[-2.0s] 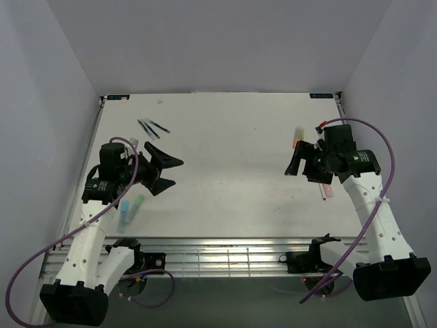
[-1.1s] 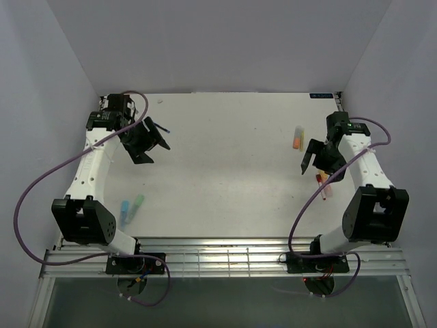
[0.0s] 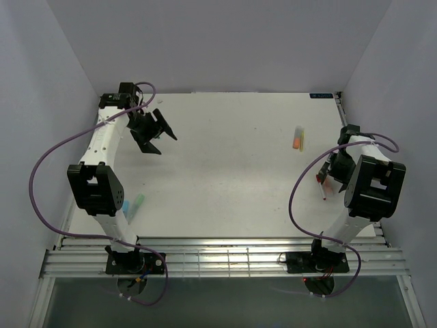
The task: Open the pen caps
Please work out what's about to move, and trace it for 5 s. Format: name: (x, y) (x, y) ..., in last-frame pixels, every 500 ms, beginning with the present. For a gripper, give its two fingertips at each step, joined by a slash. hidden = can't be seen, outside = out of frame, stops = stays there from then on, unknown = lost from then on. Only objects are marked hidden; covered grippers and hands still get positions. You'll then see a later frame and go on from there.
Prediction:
peach highlighter body: (328, 187) (329, 186) (330, 183) (330, 171) (293, 168) (250, 177) (244, 176) (240, 172) (238, 172) stops
yellow-orange highlighter cap: hidden hidden hidden hidden hidden (244, 162) (239, 161) (237, 157) (234, 158) stops
robot's left gripper: (161, 152)/(176, 139) (162, 152)/(176, 139) (163, 151)/(177, 138) (168, 151)/(182, 138) (196, 147)/(209, 136) (217, 149)/(228, 138) (231, 157)/(240, 149) (233, 159)/(241, 152) (237, 160)/(241, 157) stops
robot's right gripper: (324, 184)/(340, 192) (326, 184)/(339, 189) (328, 183)/(333, 185) (330, 180)/(335, 182) (281, 156)/(286, 157) (245, 177)/(249, 176) (240, 175)/(244, 175) (237, 171)/(241, 171) (235, 170)/(239, 170) stops

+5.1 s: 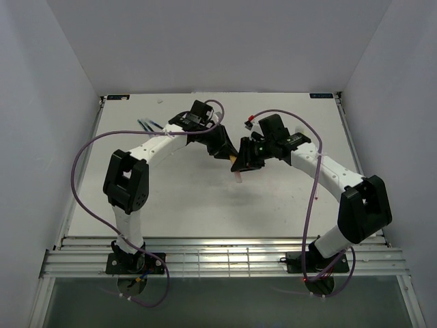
peach highlighter body: (236, 171) (236, 188) (244, 179) (238, 156) (235, 157) stops
yellow-orange highlighter cap: (232, 157) (214, 130) (208, 149) (200, 162) stops
thin white marker with red end: (318, 188) (318, 188) (318, 188) hidden hidden hidden (318, 188) (318, 188) (318, 188) (301, 182) (275, 173)
robot's left gripper: (235, 157)/(238, 155) (217, 128)/(220, 126) (208, 150)/(212, 148) (201, 163)/(204, 162) (200, 164)/(205, 162) (192, 164)/(203, 160) (189, 146)/(201, 143) (203, 151)/(212, 149) (204, 152)/(212, 149) (206, 153)/(214, 150) (221, 135)/(230, 130)
robot's right gripper: (232, 171)/(235, 172) (233, 190)/(236, 190) (244, 180)/(249, 179) (236, 155)/(240, 155) (232, 158)/(238, 158) (229, 153)/(245, 153) (293, 159)/(309, 166) (311, 181)/(325, 187) (312, 187)/(321, 192) (317, 191)/(318, 191) (271, 155)/(271, 155)

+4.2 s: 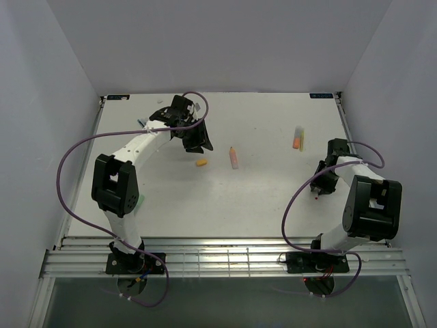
thin white marker with red end: (318, 188) (291, 179) (265, 169) (239, 160) (235, 159) (232, 159) (232, 158) (231, 157) (228, 158) (241, 178) (247, 169)
red marker cap: hidden hidden hidden (236, 149) hidden hidden hidden hidden hidden (209, 130) (194, 157)
robot's left gripper: (204, 152)/(212, 149) (210, 149)/(219, 146) (223, 141)/(234, 135) (229, 153)/(241, 146) (233, 151)/(239, 148) (235, 152)/(237, 151) (235, 152)/(236, 151) (231, 149)/(233, 148) (226, 148)/(228, 147) (208, 130)/(210, 129) (194, 159)/(196, 158)
robot's right gripper: (313, 190)/(320, 193) (312, 187)/(312, 187) (249, 162)/(249, 162) (238, 164)/(238, 164) (234, 163)/(234, 163) (231, 161)/(235, 162) (231, 160)/(231, 160) (229, 159)/(229, 159) (225, 160)/(226, 160) (241, 178)/(241, 178) (247, 171)/(248, 171)

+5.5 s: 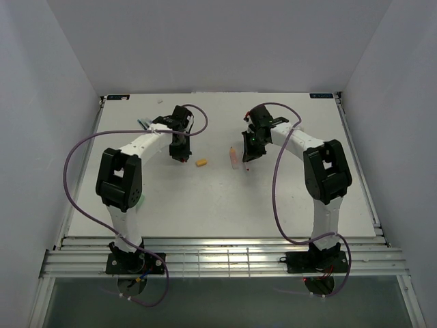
red marker cap: (184, 160) (188, 162) (192, 167) stops
thin yellow pen: hidden hidden hidden (302, 140) (302, 140) (302, 140) (302, 140) (302, 140) (303, 140) hidden (256, 135)
translucent yellow pen cap: hidden hidden hidden hidden (302, 132) (302, 132) (302, 132) (302, 132) hidden hidden (255, 127)
robot's left gripper: (183, 160)/(185, 160) (188, 163)/(190, 162) (188, 167)/(194, 166) (186, 171)/(196, 169) (193, 158)/(203, 157) (199, 158)/(207, 157) (200, 159)/(208, 157) (201, 158)/(210, 157) (200, 164)/(208, 162) (201, 162)/(209, 160) (209, 153)/(217, 150)
robot's right gripper: (245, 161)/(245, 161) (243, 160)/(243, 160) (240, 160)/(244, 160) (239, 149)/(248, 150) (288, 123)/(297, 126) (301, 131)/(309, 133) (309, 145)/(315, 147) (304, 147)/(310, 149) (300, 147)/(307, 149) (303, 150)/(304, 150) (297, 145)/(298, 145)

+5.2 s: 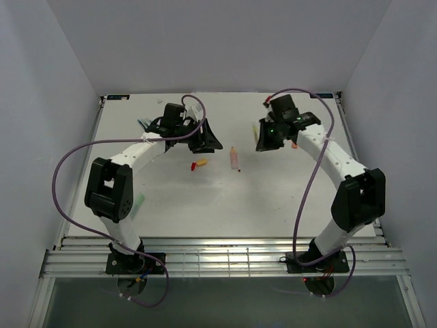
thin yellow pen: (256, 135) (237, 147) (218, 159) (213, 159) (216, 167) (224, 181) (238, 171) (245, 160) (248, 159) (245, 159) (241, 159)
translucent yellow pen cap: (255, 127) (234, 140) (214, 153) hidden hidden (197, 137) (193, 148) (188, 164) (188, 170) stops
robot's left gripper: (215, 150)/(222, 147) (213, 154)/(220, 148) (211, 157)/(218, 152) (216, 150)/(218, 149) (215, 150)/(217, 149) (202, 140)/(203, 139) (192, 149)/(193, 148) (187, 162)/(188, 162) (187, 170)/(189, 169) (186, 170)/(192, 168) (187, 170)/(193, 167)
robot's right gripper: (259, 149)/(260, 149) (225, 171)/(226, 171) (222, 173)/(223, 173) (216, 170)/(218, 170) (210, 162)/(211, 162) (221, 178)/(221, 178) (248, 158)/(249, 158) (245, 158)/(246, 158) (246, 157)/(247, 157) (244, 159)/(246, 159) (245, 151)/(252, 152)

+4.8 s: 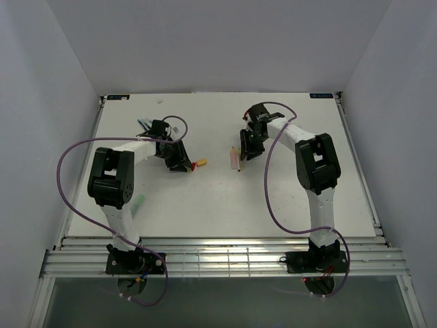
grey highlighter with orange cap: hidden hidden (296, 137) (296, 137) (297, 136) (297, 136) (297, 136) (295, 136) (288, 137) (263, 133) (241, 143)
robot's left gripper: (187, 170)/(192, 167) (186, 166)/(192, 163) (187, 164)/(193, 161) (187, 163)/(193, 160) (190, 158)/(196, 155) (203, 154)/(208, 151) (203, 156)/(208, 154) (203, 156)/(208, 154) (204, 155)/(209, 153) (215, 153)/(220, 150) (224, 157)/(231, 154)
robot's right gripper: (242, 159)/(247, 159) (273, 125)/(286, 128) (290, 127)/(304, 131) (293, 132)/(304, 135) (296, 129)/(296, 129) (287, 122)/(293, 123) (291, 129)/(303, 131) (292, 134)/(300, 135) (292, 136)/(296, 137) (260, 130)/(264, 132) (234, 142)/(238, 143)

